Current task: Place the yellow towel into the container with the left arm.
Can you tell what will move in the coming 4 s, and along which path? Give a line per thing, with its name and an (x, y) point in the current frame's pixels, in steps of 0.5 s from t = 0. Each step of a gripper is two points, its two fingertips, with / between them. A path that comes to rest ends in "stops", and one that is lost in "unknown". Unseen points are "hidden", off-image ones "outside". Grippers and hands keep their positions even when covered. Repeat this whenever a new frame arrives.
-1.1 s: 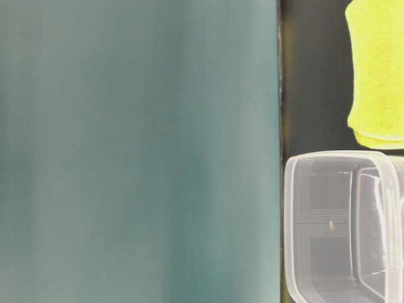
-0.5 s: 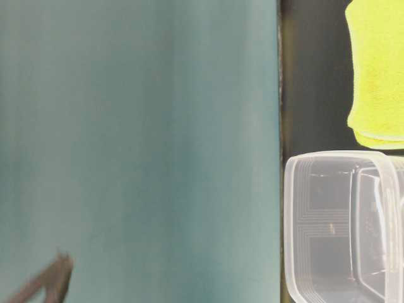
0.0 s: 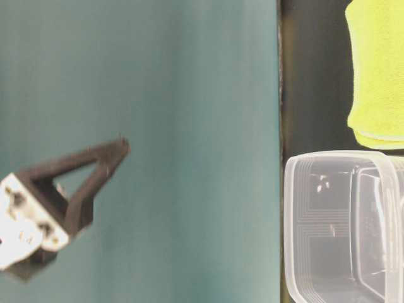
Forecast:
yellow towel: (381, 68) (381, 68) (381, 68) (386, 66) (229, 66) (225, 206) (263, 245) (311, 239) (365, 235)
black robot gripper: (128, 147)/(124, 140) (252, 71)/(248, 64) (403, 47)/(398, 44) (403, 45)/(403, 44) (214, 59)/(210, 54) (209, 210)/(203, 204) (250, 252)/(243, 245) (244, 247)/(236, 237) (206, 247)/(197, 230)

